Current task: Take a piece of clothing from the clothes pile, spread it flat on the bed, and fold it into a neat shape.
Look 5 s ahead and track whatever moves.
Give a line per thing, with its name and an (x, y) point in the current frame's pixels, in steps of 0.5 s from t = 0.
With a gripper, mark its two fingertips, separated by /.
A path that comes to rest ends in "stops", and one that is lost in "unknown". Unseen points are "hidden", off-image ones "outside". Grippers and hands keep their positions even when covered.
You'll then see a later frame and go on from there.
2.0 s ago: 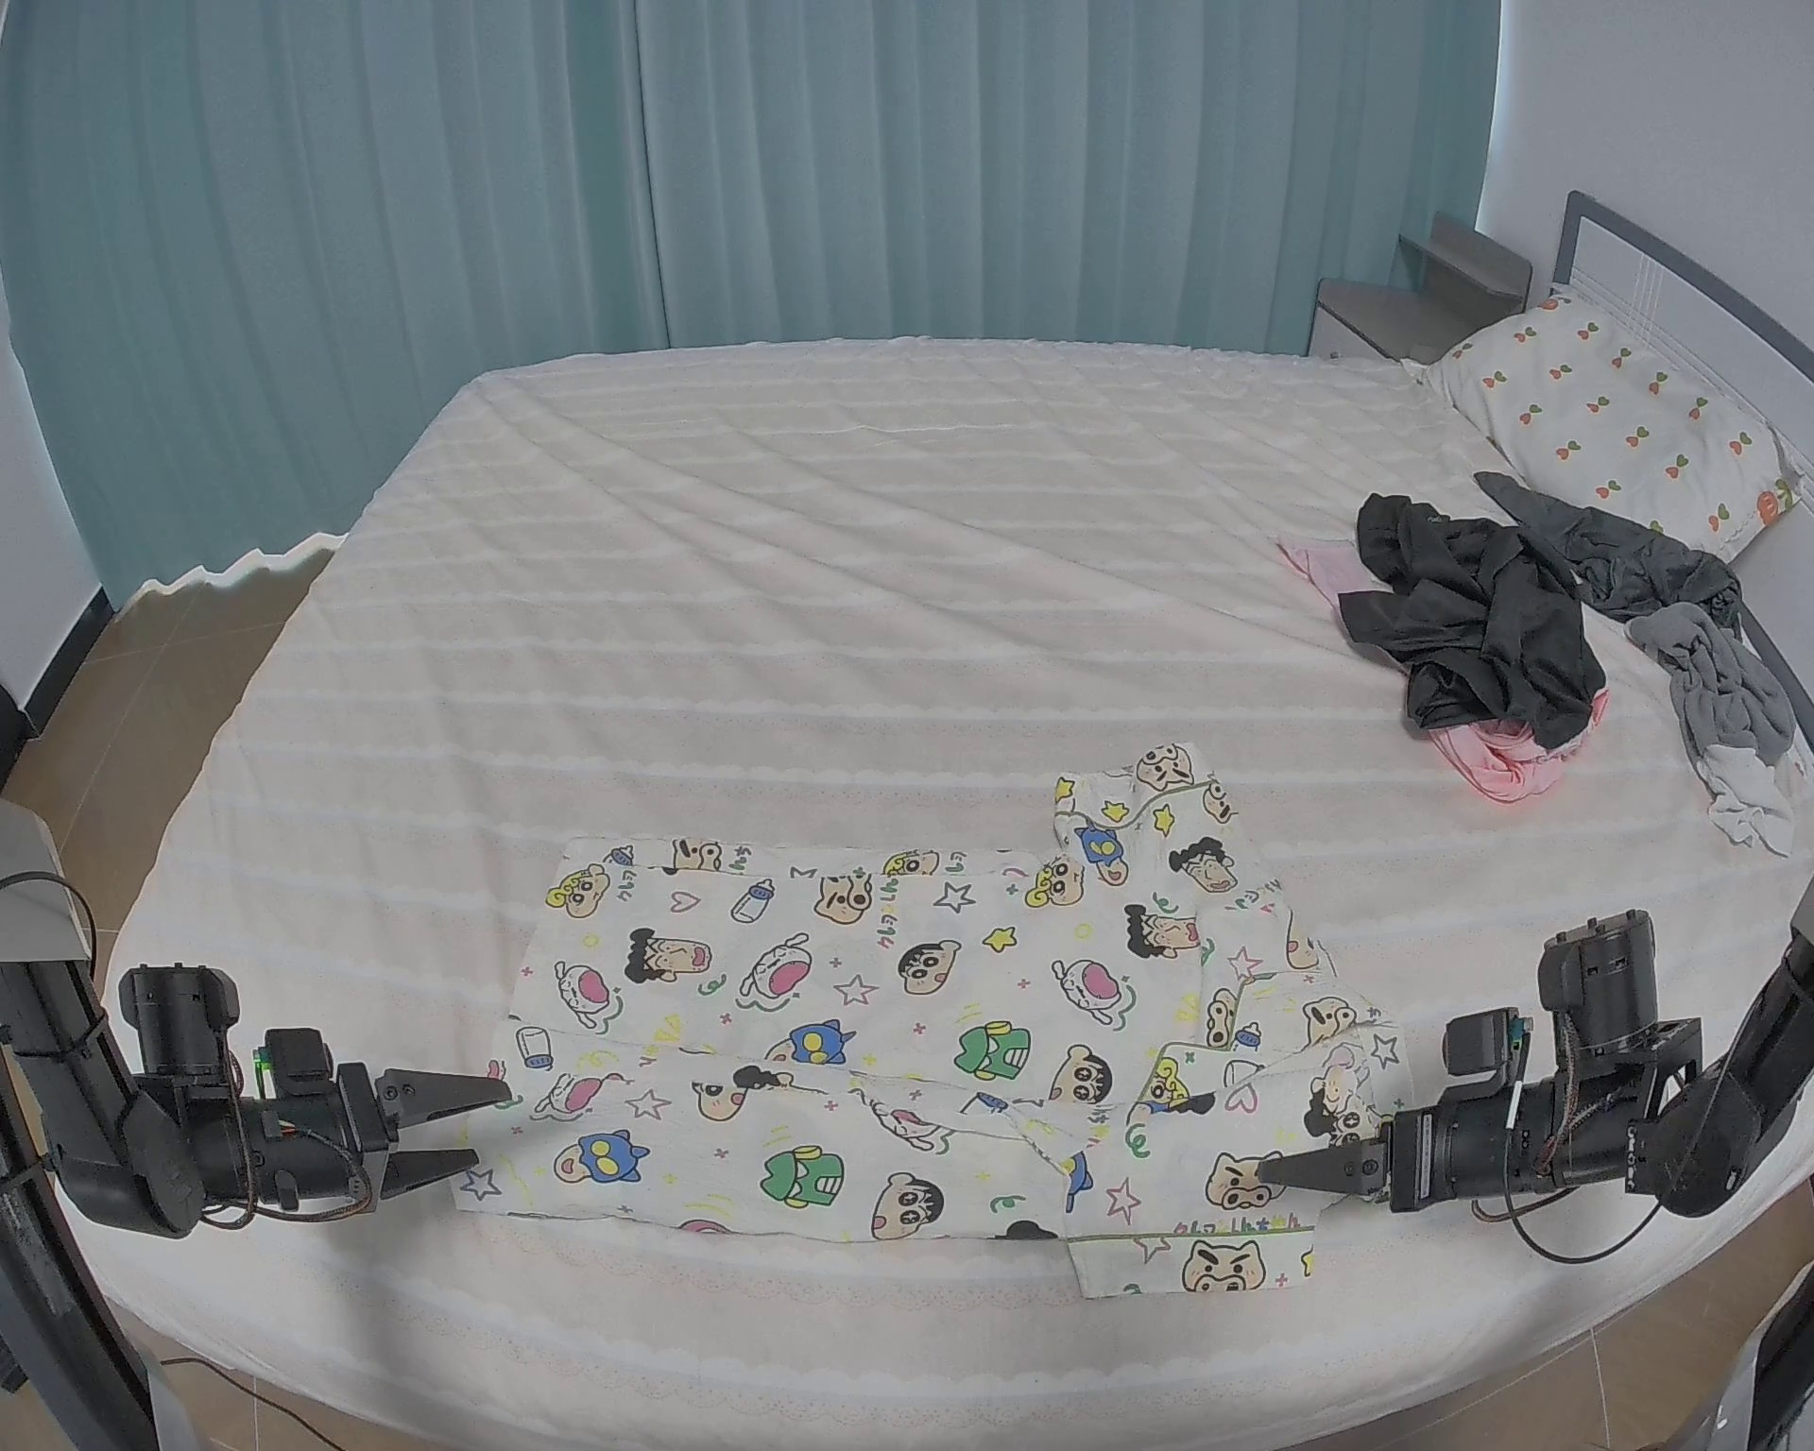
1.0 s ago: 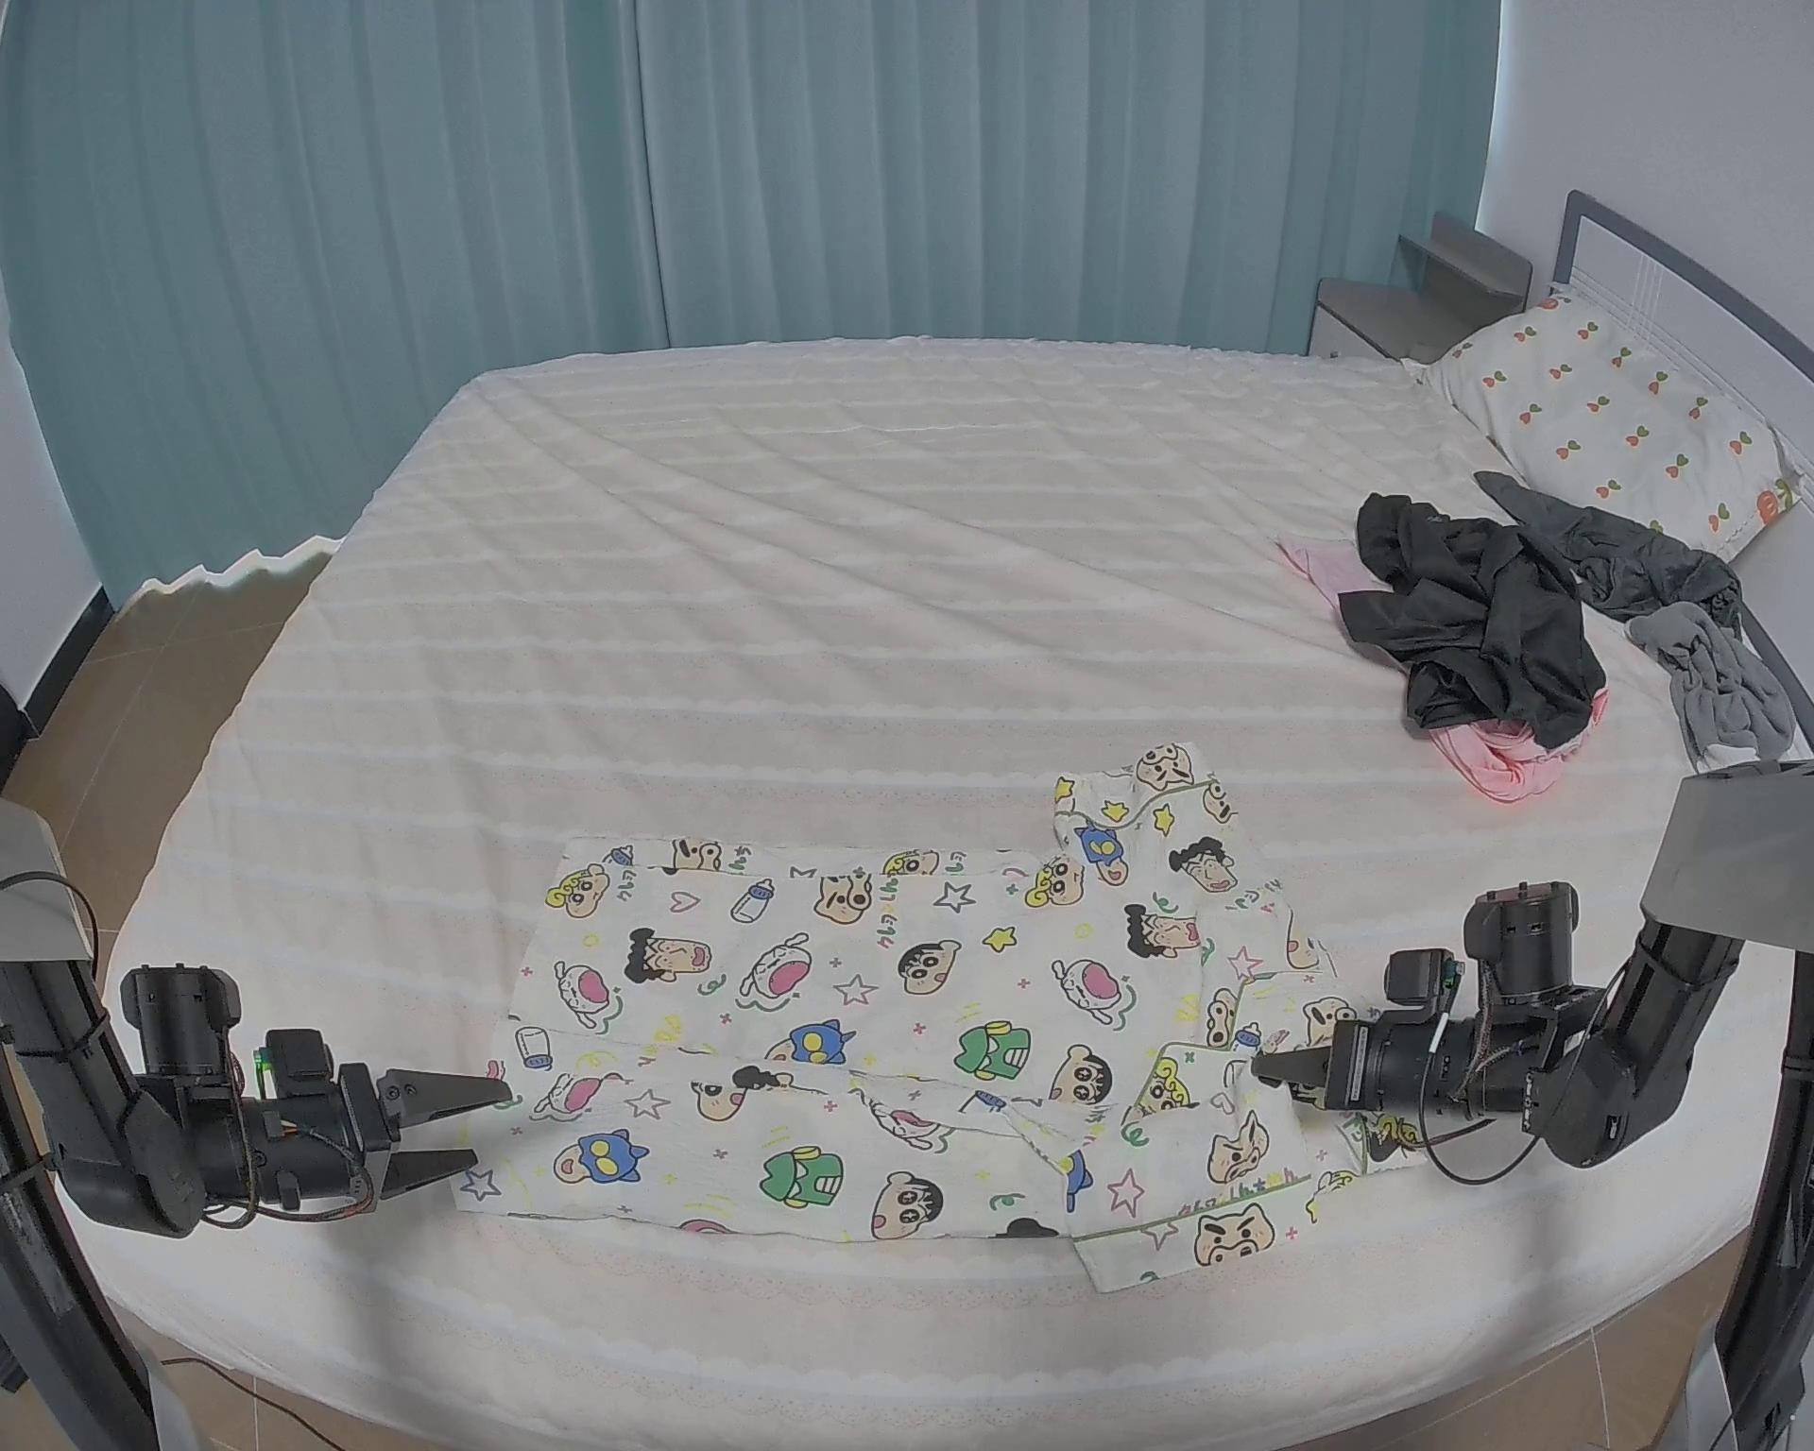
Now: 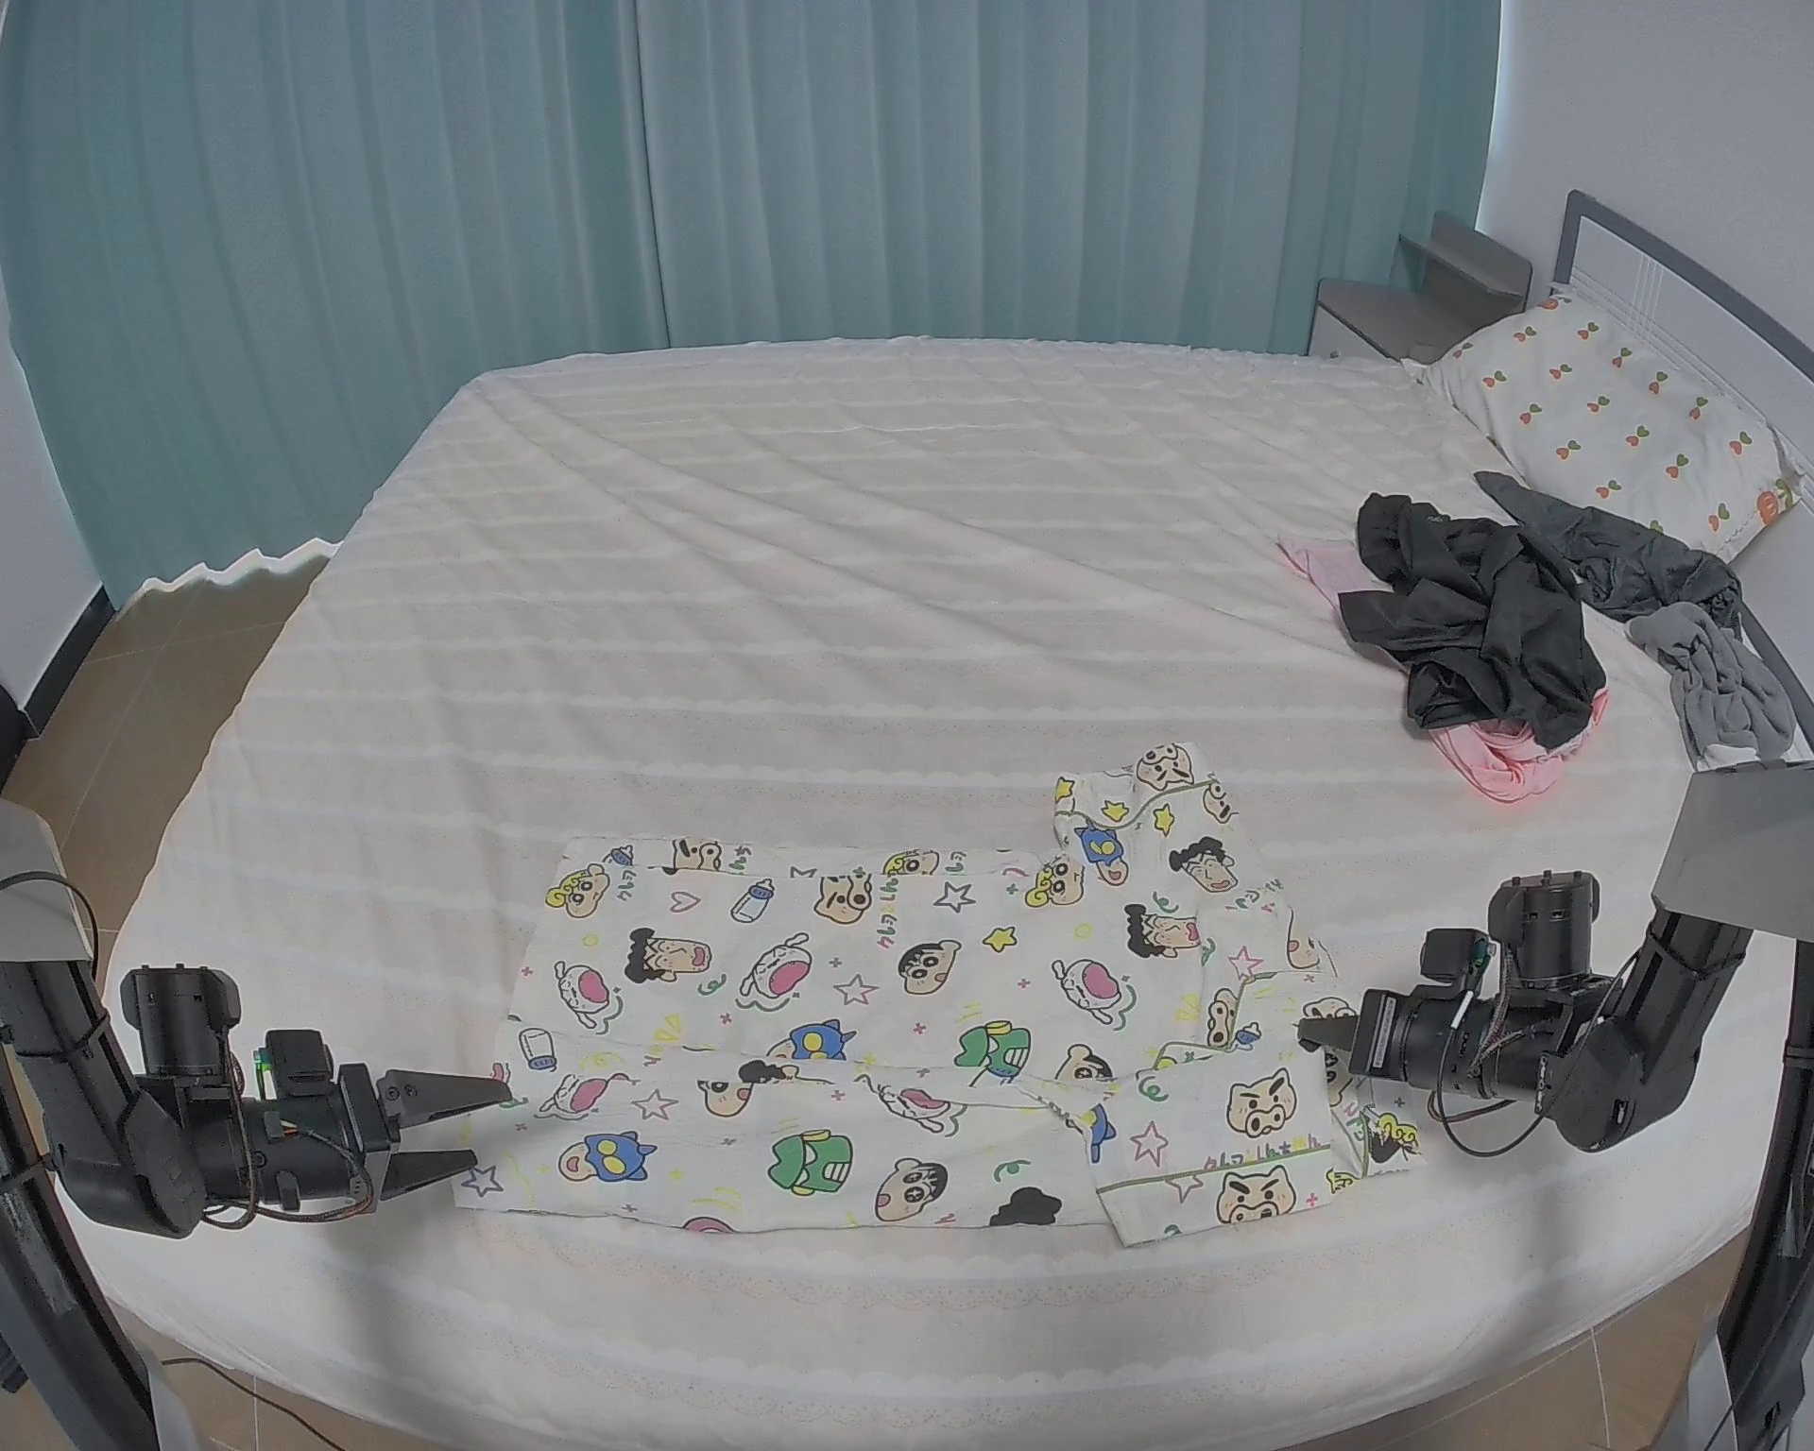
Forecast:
white cartoon-print pajama shirt: (933, 1032) (933, 1044) (935, 1067) (935, 1076) (935, 1077) (935, 1077) (935, 1077) (935, 1075) (930, 1062) stops
robot's left gripper: (472, 1156)/(503, 1091) (471, 1156)/(502, 1090) (469, 1156)/(500, 1090) (452, 1118)/(487, 1053) (458, 923)/(522, 858) (522, 896)/(608, 867) (562, 925)/(648, 893) (606, 909)/(610, 907) (575, 856)/(579, 853) stops
robot's right gripper: (1303, 1027)/(1307, 1027) (1284, 994)/(1361, 1020) (1296, 1003)/(1372, 1030) (1298, 1016)/(1375, 1042) (1311, 1004)/(1391, 1034) (1317, 1013)/(1399, 1043) (1314, 1011)/(1396, 1040) (1304, 976)/(1386, 1008) (1264, 851)/(1350, 893) (1183, 849)/(1267, 882) (1173, 888)/(1188, 893)

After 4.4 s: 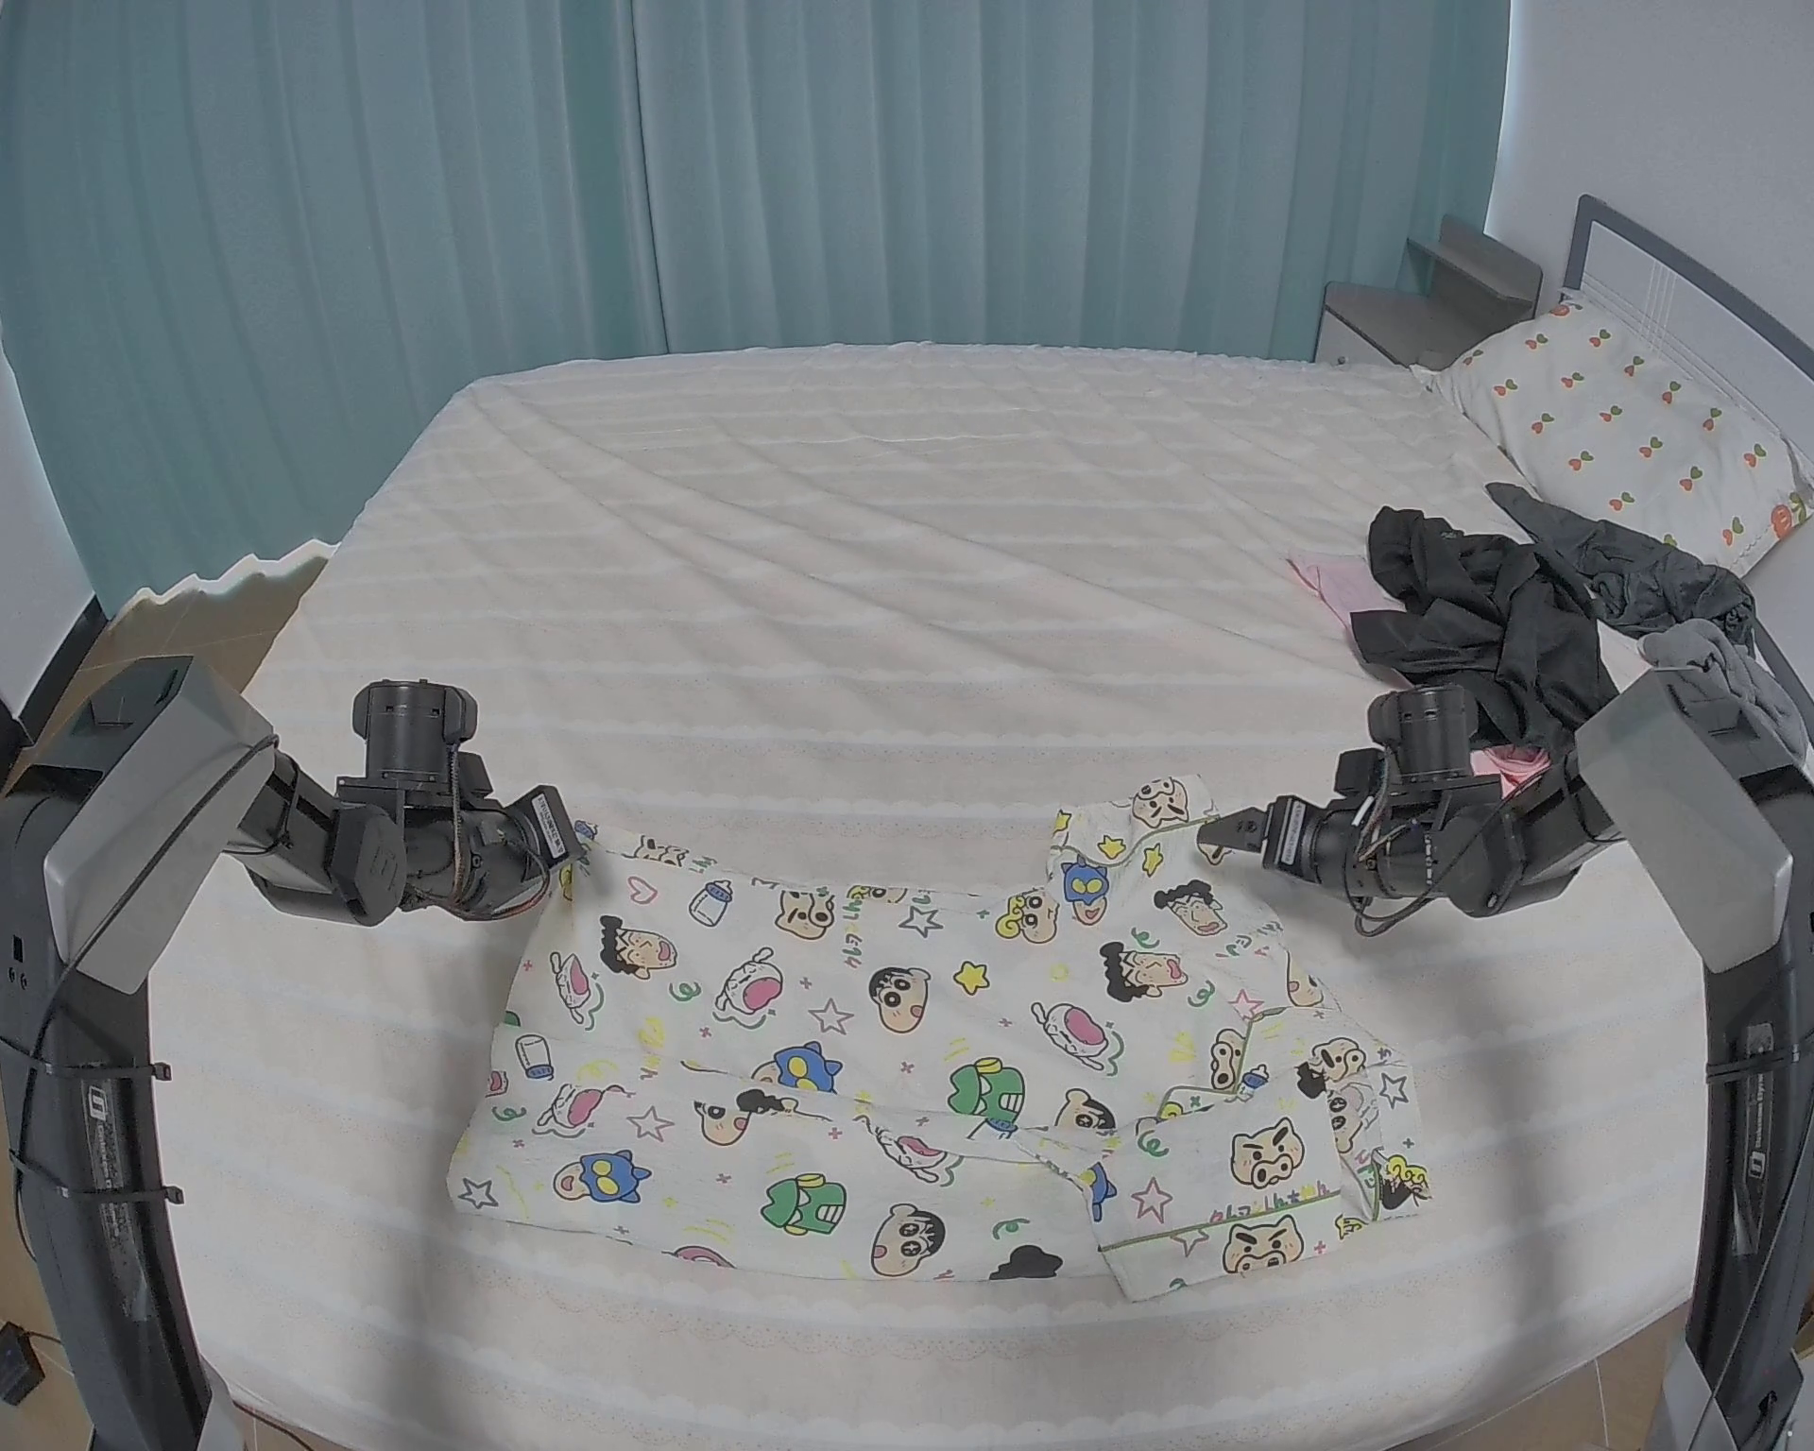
robot's left gripper: (570, 856)/(575, 853) (566, 855)/(570, 853) (559, 848)/(563, 845) (544, 843)/(549, 840) (546, 848)/(550, 845) (541, 842)/(545, 839) (538, 834)/(543, 832) (532, 802)/(537, 800) (525, 831)/(529, 828) (508, 838)/(512, 835) (495, 887)/(499, 885)
robot's right gripper: (1200, 839)/(1285, 873) (1162, 884)/(1197, 895) (1204, 840)/(1208, 842) (1212, 837)/(1217, 840) (1132, 863)/(1210, 899) (1162, 889)/(1169, 892) (1174, 845)/(1177, 847) (1185, 800)/(1188, 802) (1203, 818)/(1206, 820) (1218, 839)/(1221, 840) (1233, 926)/(1235, 927)

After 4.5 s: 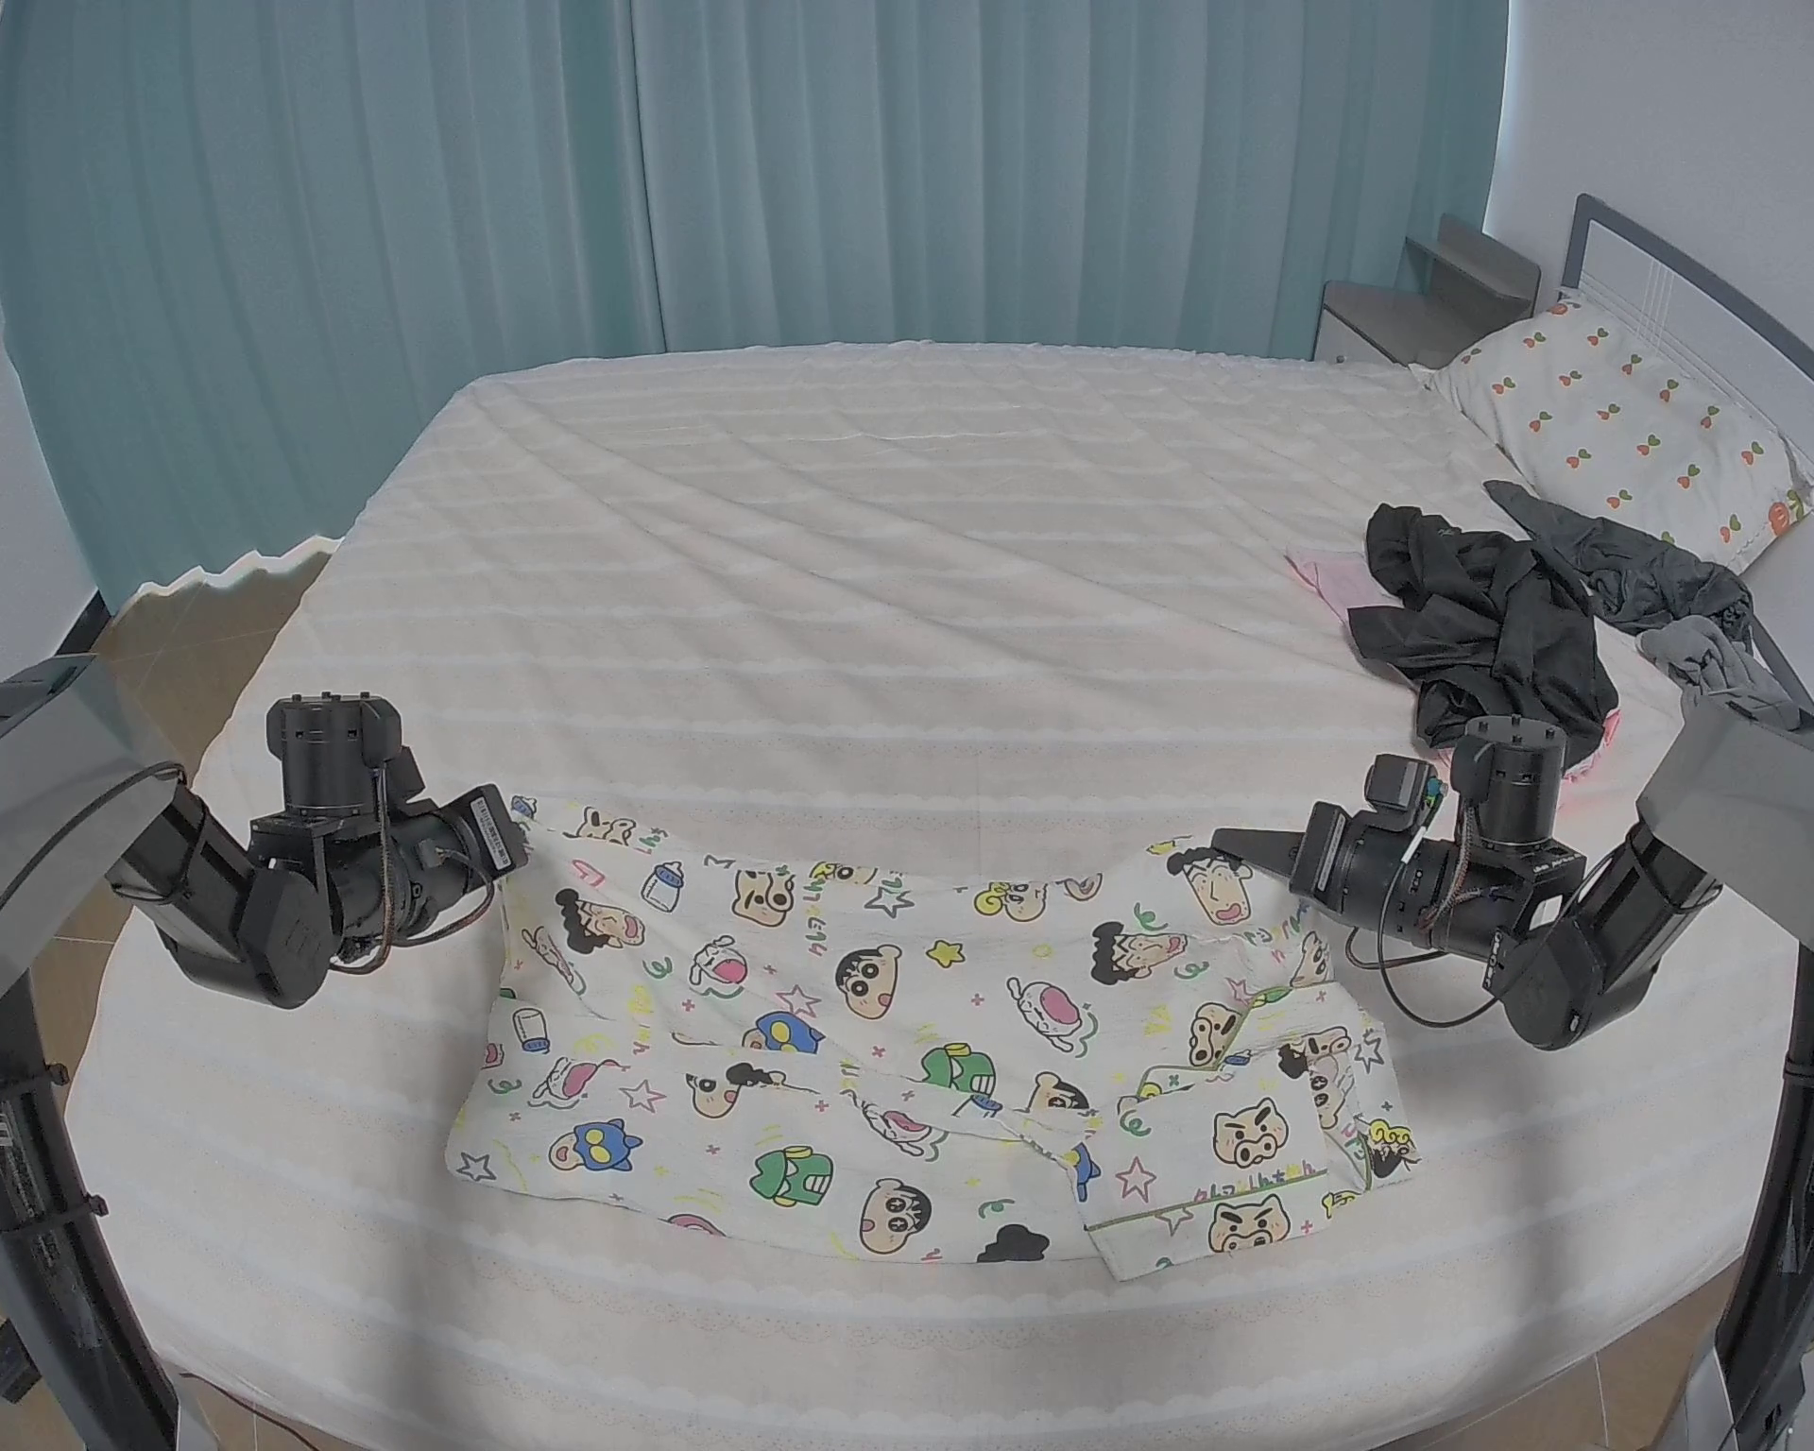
white cartoon-print pajama shirt: (913, 1046) (919, 1073) (925, 1100) (930, 1122) stops
robot's left gripper: (508, 838)/(512, 835) (495, 887)/(499, 885) (509, 993)/(513, 991) (504, 1070)/(524, 1061) (471, 1099)/(530, 1026) (384, 1072)/(382, 974) (372, 1081)/(368, 985) (433, 1050)/(481, 979) (387, 1022)/(507, 1036) (426, 1034)/(553, 1071) (426, 1017)/(552, 1057)
robot's right gripper: (1218, 839)/(1221, 840) (1233, 926)/(1235, 927) (1243, 1047)/(1247, 1047) (1234, 1093)/(1263, 1094) (1268, 1053)/(1338, 1060) (1285, 978)/(1356, 1004) (1305, 930)/(1374, 992) (1501, 869)/(1545, 951) (1537, 865)/(1585, 932) stops

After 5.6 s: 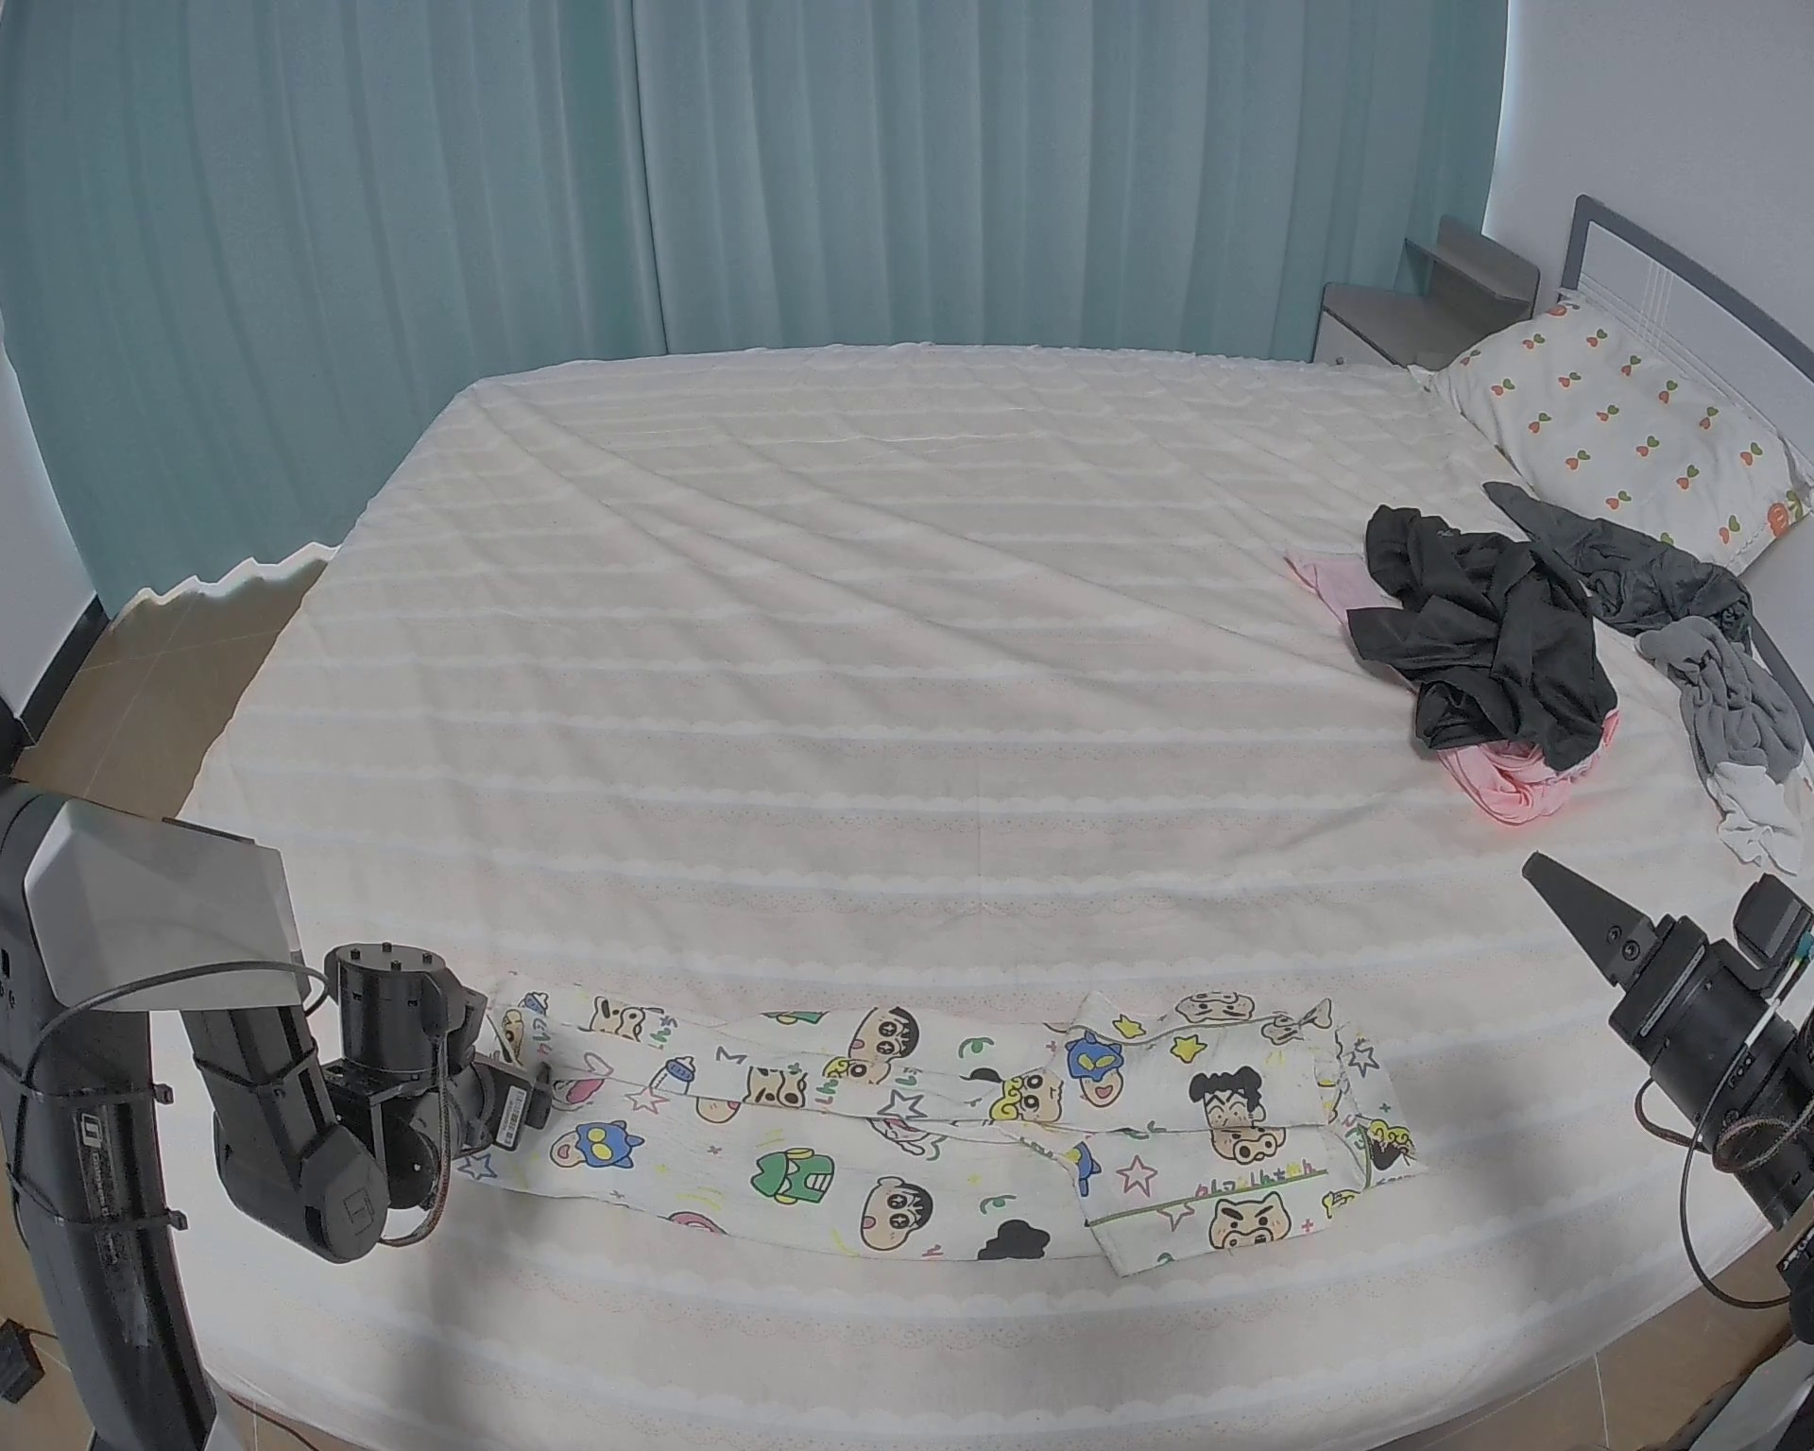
robot's left gripper: (412, 1018)/(534, 1070) (348, 1002)/(465, 1058) (334, 963)/(449, 1019) (285, 983)/(397, 1030) (347, 941)/(464, 954) (447, 1005)/(571, 1026) (414, 1098)/(532, 1137) (402, 1077)/(516, 1081) (472, 1101)/(496, 993) (447, 1159)/(450, 1058) (455, 1182)/(460, 1080)
robot's right gripper: (1536, 865)/(1585, 924) (1536, 864)/(1586, 924) (1537, 863)/(1586, 922) (1539, 862)/(1588, 921) (1541, 860)/(1589, 920) (1540, 861)/(1588, 920) (1540, 861)/(1589, 920) (1522, 890)/(1574, 946) (1348, 930)/(1426, 980) (1213, 978)/(1304, 1026) (1225, 1055)/(1245, 1064)

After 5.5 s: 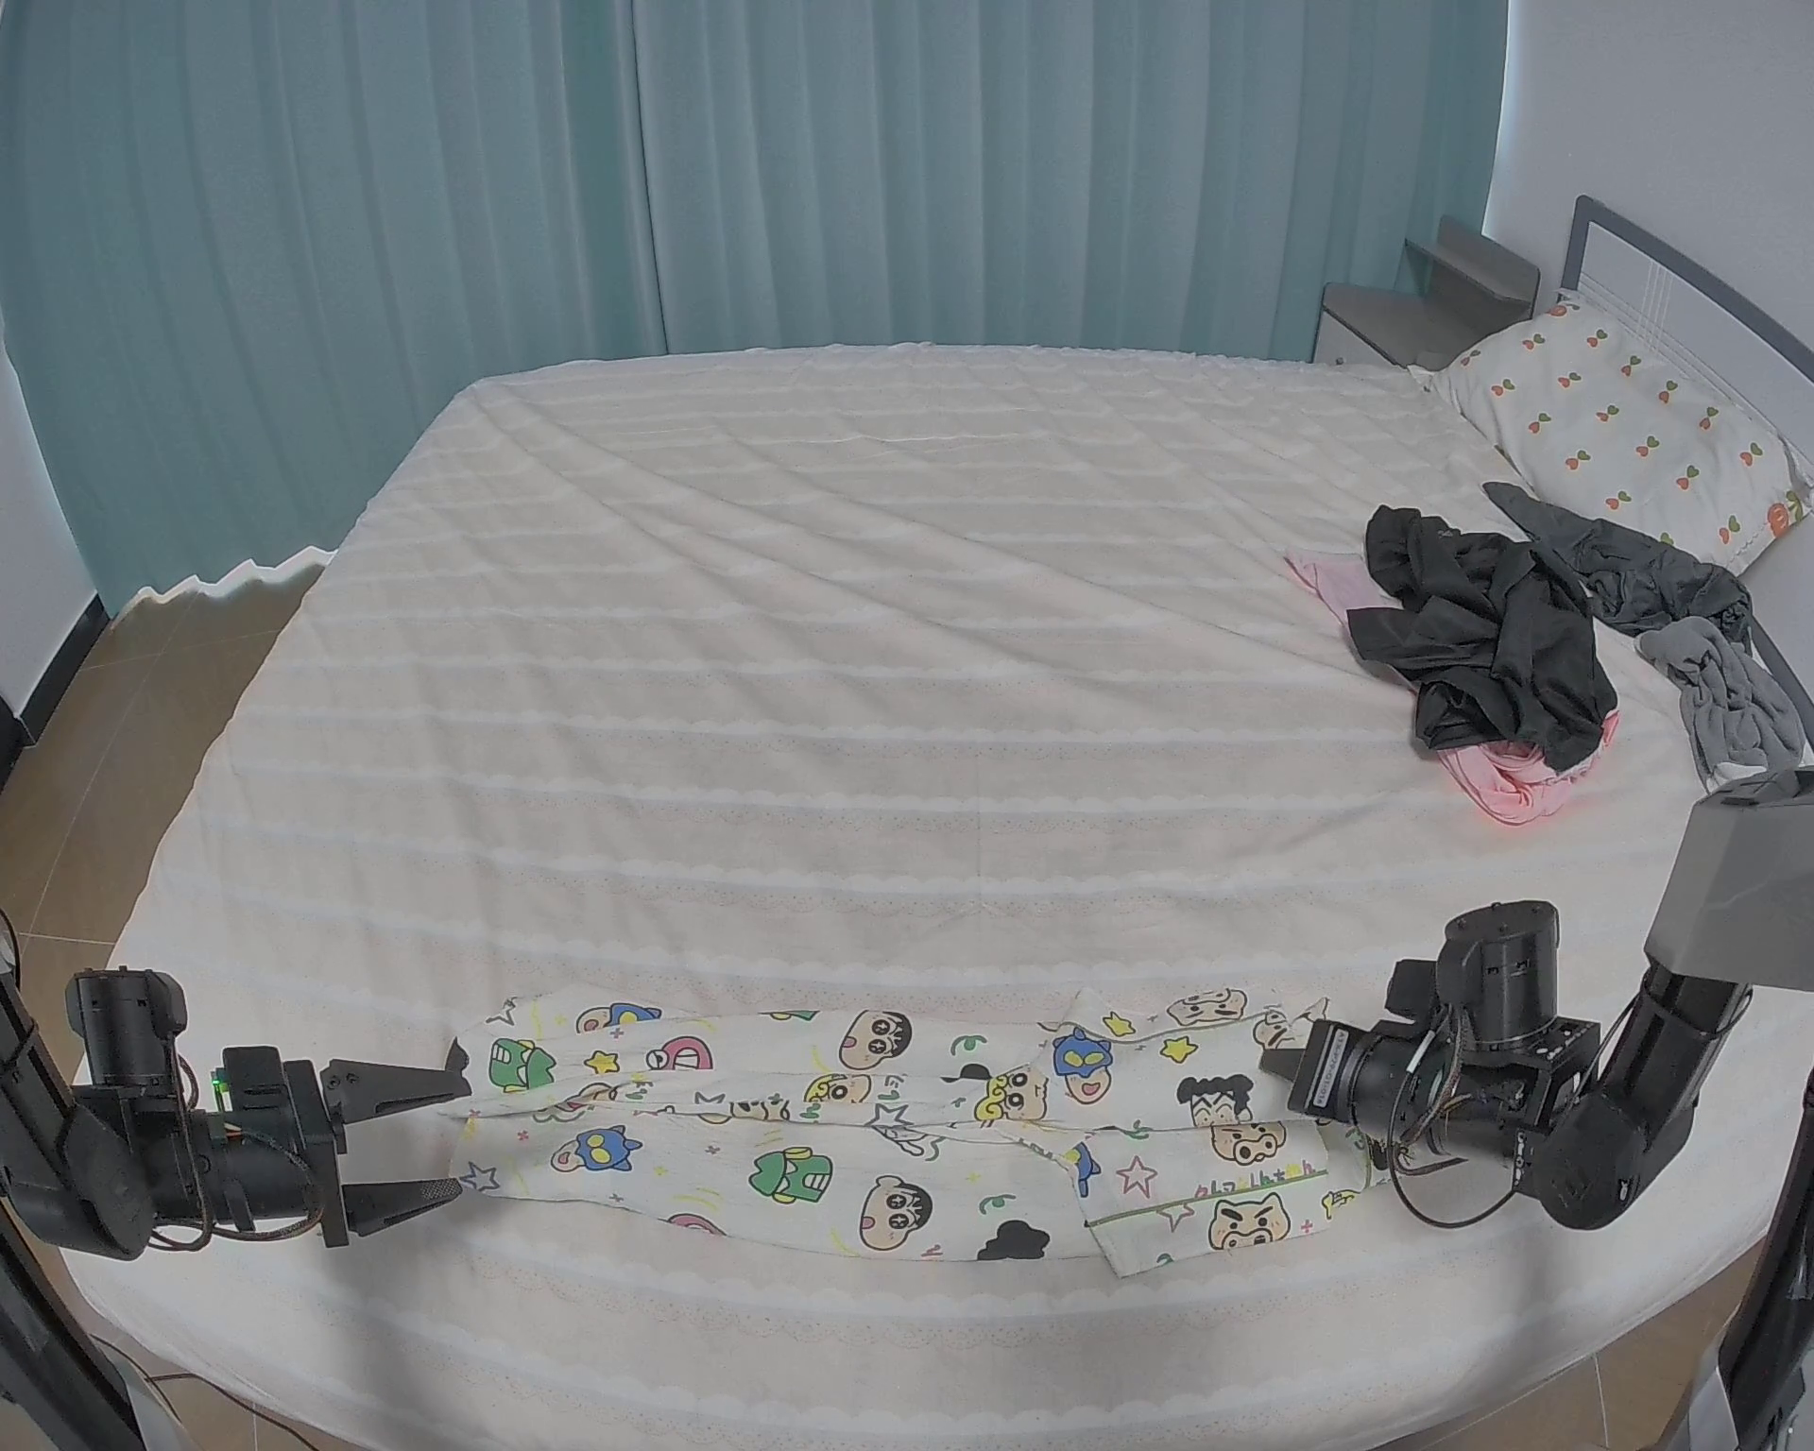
robot's left gripper: (456, 1185)/(462, 1086) (461, 1197)/(472, 1108) (463, 1207)/(475, 1118) (464, 1208)/(480, 1121) (470, 1215)/(492, 1137) (472, 1217)/(493, 1138) (472, 1217)/(494, 1139) (472, 1217)/(494, 1139) (473, 1216)/(495, 1137) (444, 1064)/(474, 957) (403, 1019)/(494, 968)
robot's right gripper: (1266, 1057)/(1270, 1058) (1215, 1123)/(1314, 1133) (1253, 1085)/(1353, 1095) (1198, 1057)/(1302, 1068) (1261, 1077)/(1363, 1094) (1225, 1083)/(1320, 1098) (1273, 1050)/(1278, 1051) (1278, 1013)/(1283, 1014) (1272, 1023)/(1307, 1031) (1319, 1013)/(1406, 1042) (1436, 946)/(1508, 999)

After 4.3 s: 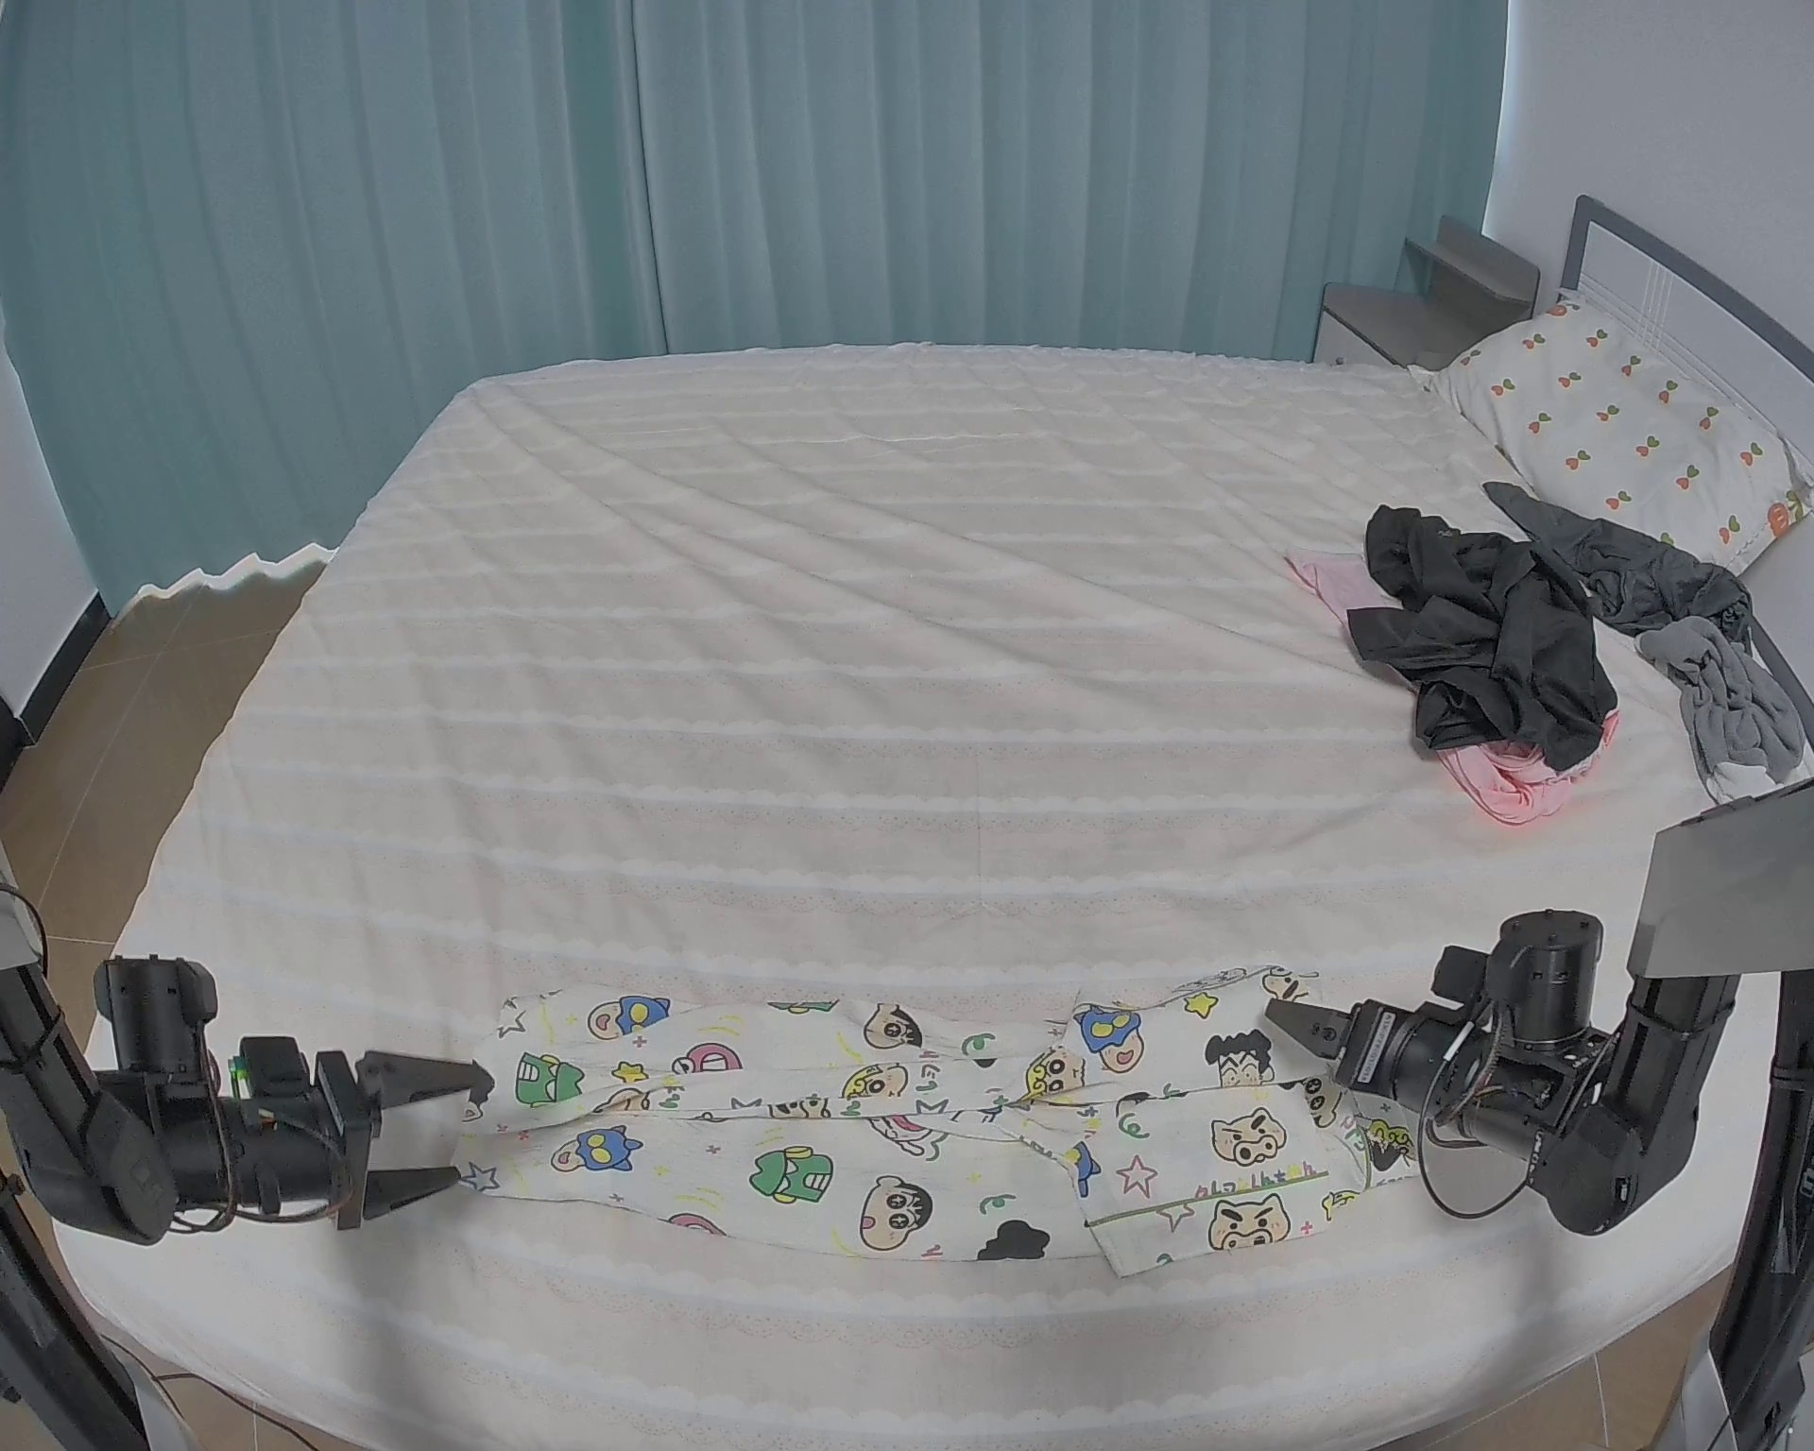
robot's left gripper: (457, 1171)/(484, 1077) (436, 1000)/(496, 913) (424, 1045)/(519, 1005) (473, 1068)/(567, 1022) (517, 1048)/(532, 1040) (522, 1005)/(526, 1002) (522, 928)/(526, 926) (528, 946)/(534, 942) (470, 972)/(562, 923) (599, 933)/(714, 864) (746, 974)/(850, 887)
robot's right gripper: (1274, 1008)/(1364, 1032) (1394, 977)/(1473, 1022) (1456, 938)/(1526, 992) (1465, 920)/(1529, 973) (1456, 924)/(1521, 976) stops

